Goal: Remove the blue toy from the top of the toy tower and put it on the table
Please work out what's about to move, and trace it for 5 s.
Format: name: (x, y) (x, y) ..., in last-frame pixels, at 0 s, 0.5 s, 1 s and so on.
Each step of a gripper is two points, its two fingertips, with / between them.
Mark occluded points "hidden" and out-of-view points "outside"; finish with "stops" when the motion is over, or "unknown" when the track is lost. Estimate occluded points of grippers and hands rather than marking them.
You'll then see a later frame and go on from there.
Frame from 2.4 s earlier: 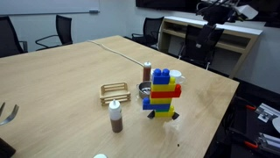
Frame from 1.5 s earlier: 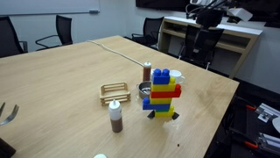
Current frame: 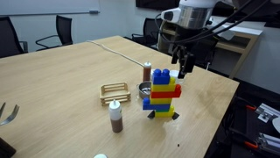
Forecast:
gripper: (173, 63)/(180, 77) (161, 67)/(168, 82) (157, 69)/(163, 83) (157, 72)/(164, 86) (159, 74)/(166, 88) (160, 78)/(165, 87) (161, 80)/(164, 86) (161, 80)/(164, 86) (160, 80)/(162, 85) stops

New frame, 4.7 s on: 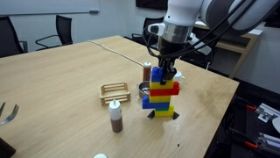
gripper: (160, 78)/(162, 84) (160, 78)/(162, 83) (159, 75)/(161, 81) (159, 73)/(161, 78) (158, 71)/(161, 79) (158, 67)/(163, 80) (158, 67)/(163, 80) (160, 71)/(166, 84) (161, 73)/(165, 84) (161, 78)/(163, 83) (161, 79)/(163, 84)

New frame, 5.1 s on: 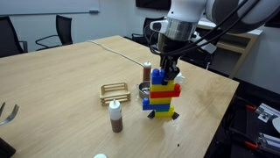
blue two-stud toy block: (160, 77) (159, 76) (158, 74) (157, 70) (159, 76) (168, 114) (172, 146) (168, 142) (169, 147) (169, 152) (168, 156)
gripper: (161, 79)/(163, 84) (161, 78)/(163, 83) (160, 75)/(162, 81) (159, 72)/(161, 77) (159, 71)/(162, 77) (170, 117)/(176, 125) (172, 143)/(179, 151) (168, 138)/(174, 145) (168, 143)/(175, 150) (169, 148)/(176, 155) (166, 151)/outside

